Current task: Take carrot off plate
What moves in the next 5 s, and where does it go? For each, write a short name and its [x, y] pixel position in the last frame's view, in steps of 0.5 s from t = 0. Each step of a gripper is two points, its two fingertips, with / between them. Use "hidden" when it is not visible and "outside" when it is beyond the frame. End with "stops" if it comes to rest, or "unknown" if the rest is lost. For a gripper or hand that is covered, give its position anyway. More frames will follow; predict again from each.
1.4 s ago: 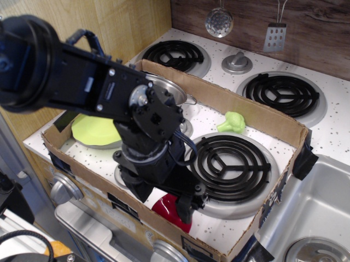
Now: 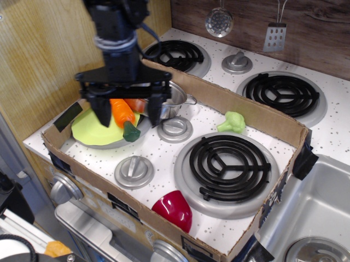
orange toy carrot with green stem: [124, 116] [124, 116] [124, 116] [117, 118] [107, 122] [93, 110] [106, 110] [163, 127] [200, 149] [214, 183] [226, 205]
black robot gripper: [106, 127]/[155, 126] [103, 120]/[149, 118] [100, 119]/[142, 118] [97, 123]/[133, 123] [96, 124]/[123, 126] [80, 114]/[110, 117] [93, 114]/[124, 118] [147, 131]/[181, 136] [180, 153]/[218, 154] [194, 186]/[231, 184] [206, 206]/[243, 203]

